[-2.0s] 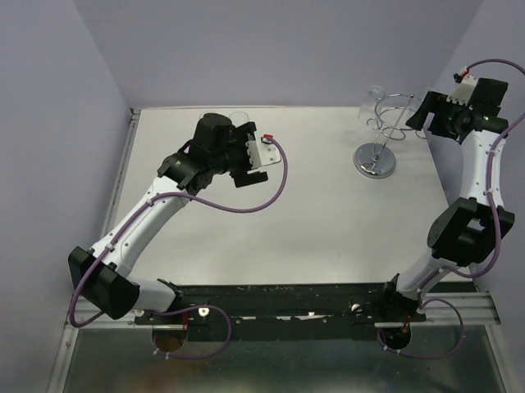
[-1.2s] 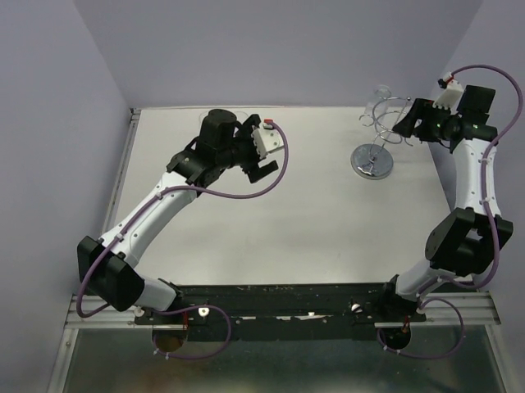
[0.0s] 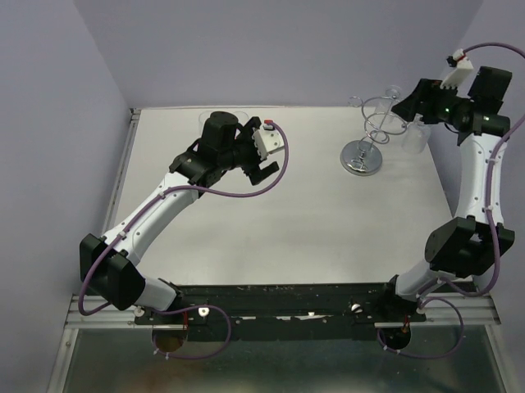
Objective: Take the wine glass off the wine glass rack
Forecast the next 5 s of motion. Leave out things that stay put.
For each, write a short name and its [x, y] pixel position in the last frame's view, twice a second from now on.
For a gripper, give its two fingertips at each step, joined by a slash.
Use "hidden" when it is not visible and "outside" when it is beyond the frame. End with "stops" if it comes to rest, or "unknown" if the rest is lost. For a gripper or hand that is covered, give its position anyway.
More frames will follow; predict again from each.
short-stemmed clear wine glass: [417, 134] [417, 134] [417, 134] [417, 134] [417, 133] [417, 132] [421, 129] [419, 152] [380, 141] [332, 118] [328, 109]
robot's left gripper: [266, 141]/[277, 170] [267, 141]/[278, 169] [268, 141]/[279, 169] [271, 140]/[282, 167] [281, 145]/[292, 172] [282, 143]/[292, 170] [282, 143]/[292, 170] [285, 135]/[295, 162] [274, 136]/[285, 163] [283, 106]/[297, 135] [292, 95]/[305, 122]
robot's right gripper: [391, 108]/[412, 108] [427, 134]/[450, 133] [410, 151]/[430, 138] [412, 140]/[431, 128] [404, 135]/[420, 126] [405, 135]/[421, 126] [409, 132]/[426, 125] [416, 144]/[436, 141] [366, 144]/[378, 149] [324, 106]/[331, 120] [319, 95]/[326, 113]

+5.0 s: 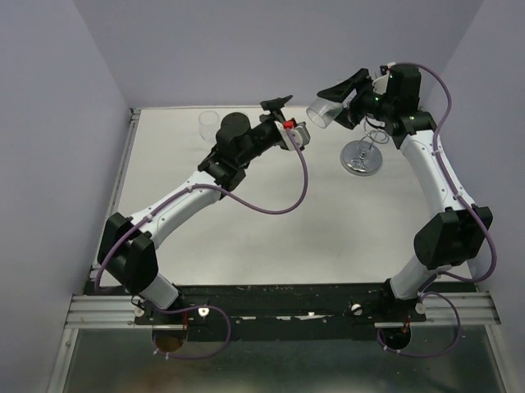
short-stemmed clear wine glass: [328, 109] [326, 107] [324, 105] [325, 106] [325, 113] [320, 127] [285, 170] [259, 186] [249, 196] [238, 196] [227, 195]
robot's left gripper: [292, 95]/[305, 122] [299, 89]/[309, 110] [303, 90]/[310, 103] [310, 98]/[310, 98] [311, 102]/[311, 102] [306, 122]/[306, 122] [277, 161]/[277, 161] [259, 176]/[259, 176] [249, 187]/[249, 187] [231, 190]/[231, 190] [220, 189]/[220, 189]
robot's right gripper: [319, 95]/[326, 113] [314, 94]/[321, 112] [312, 91]/[318, 109] [311, 89]/[317, 110] [328, 100]/[335, 124] [349, 122]/[361, 135] [350, 142]/[370, 141] [344, 148]/[364, 139] [337, 153]/[353, 143] [332, 154]/[345, 150] [332, 157]/[345, 154]

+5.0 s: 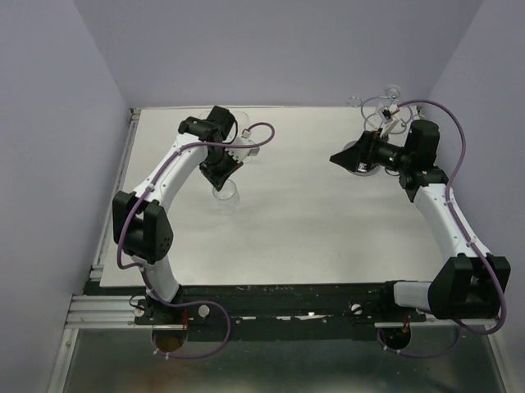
short-stemmed clear wine glass: [227, 195] [202, 170] [204, 159] [205, 160] [206, 160] [209, 159] stops
robot's left gripper: [220, 189]/[220, 189] [192, 169]/[192, 169] [195, 157]/[195, 157] [197, 161]/[197, 161] [196, 159]/[196, 159] [200, 160]/[200, 160] [200, 159]/[200, 159] [199, 160]/[201, 160] [197, 160]/[204, 159] [176, 145]/[201, 141] [186, 110]/[214, 109]
robot's right gripper: [332, 157]/[345, 154] [333, 158]/[348, 155] [335, 162]/[351, 159] [336, 166]/[353, 162] [337, 167]/[355, 164] [338, 170]/[356, 167] [338, 173]/[356, 170] [338, 173]/[356, 171] [338, 172]/[357, 170] [338, 171]/[356, 169] [347, 125]/[368, 112]

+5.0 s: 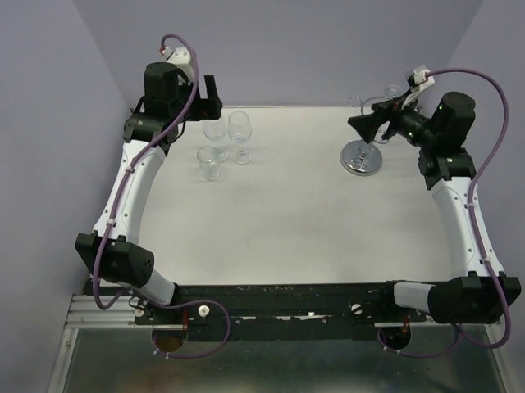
chrome wire glass rack: [374, 133] [374, 133] [374, 133] [374, 133] [372, 132] [366, 130] [362, 128] [359, 126] stops
short-stemmed clear wine glass: [387, 104] [387, 104] [387, 104] [387, 104] [388, 104] [395, 111] [394, 116] [393, 121] stops
robot's left gripper: [192, 104]/[221, 104] [235, 124]/[261, 134] [238, 129]/[263, 140] [244, 133]/[267, 146] [244, 135]/[267, 148] [243, 137]/[266, 151] [241, 136]/[264, 150] [240, 136]/[263, 150] [240, 136]/[263, 150] [243, 130]/[266, 144] [243, 114]/[263, 134]
robot's right gripper: [351, 118]/[373, 106] [428, 104]/[433, 104] [413, 139]/[413, 139] [397, 144]/[397, 144] [378, 139]/[378, 139] [352, 135]/[352, 135] [331, 120]/[331, 120] [320, 115]/[320, 115] [334, 86]/[354, 76] [395, 109]/[416, 107] [397, 141]/[414, 128]

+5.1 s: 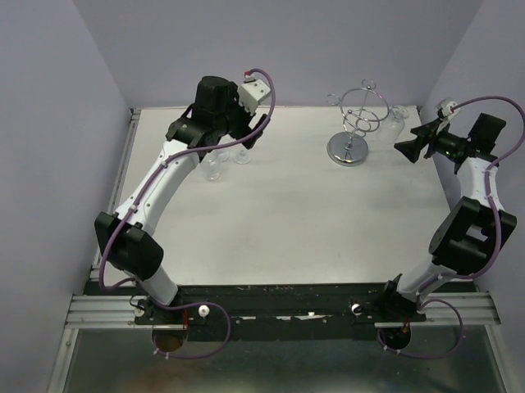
short-stemmed clear wine glass: [393, 124] [393, 124] [393, 124] [393, 124] [394, 124] [395, 124] [398, 124] [403, 124] [408, 118] [412, 109] [359, 100]
robot's left gripper: [242, 112]/[262, 133] [241, 106]/[260, 128] [244, 103]/[262, 127] [254, 110]/[270, 135] [252, 112]/[267, 137] [251, 113]/[267, 138] [253, 118]/[268, 143] [253, 117]/[269, 143] [262, 123]/[275, 151] [267, 114]/[281, 143] [279, 119]/[292, 150]
robot's right gripper: [395, 145]/[411, 130] [404, 131]/[418, 116] [398, 134]/[409, 120] [387, 134]/[396, 120] [382, 132]/[390, 120] [383, 131]/[391, 119] [387, 132]/[396, 120] [391, 132]/[401, 121] [400, 128]/[417, 120] [401, 109]/[422, 102] [334, 131]/[340, 120]

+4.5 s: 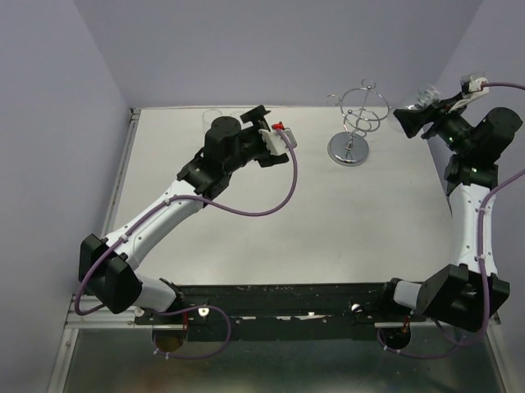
short-stemmed clear wine glass: [413, 109] [356, 99] [319, 92] [309, 88] [300, 83] [297, 82] [297, 83] [299, 86] [300, 81] [306, 87] [309, 113]
robot's left gripper: [268, 113]/[282, 143] [279, 120]/[292, 150] [266, 100]/[287, 129] [266, 90]/[283, 118] [271, 87]/[278, 100] [277, 84]/[282, 92] [284, 90]/[284, 90] [289, 92]/[289, 92] [292, 82]/[292, 82] [295, 82]/[295, 82] [297, 113]/[297, 113]
robot's right gripper: [395, 110]/[414, 103] [331, 127]/[338, 116] [313, 73]/[319, 86] [301, 77]/[308, 90] [290, 75]/[297, 82] [287, 77]/[293, 83] [287, 77]/[293, 83] [288, 73]/[297, 84] [293, 77]/[304, 87] [299, 92]/[314, 88] [311, 170]/[323, 150]

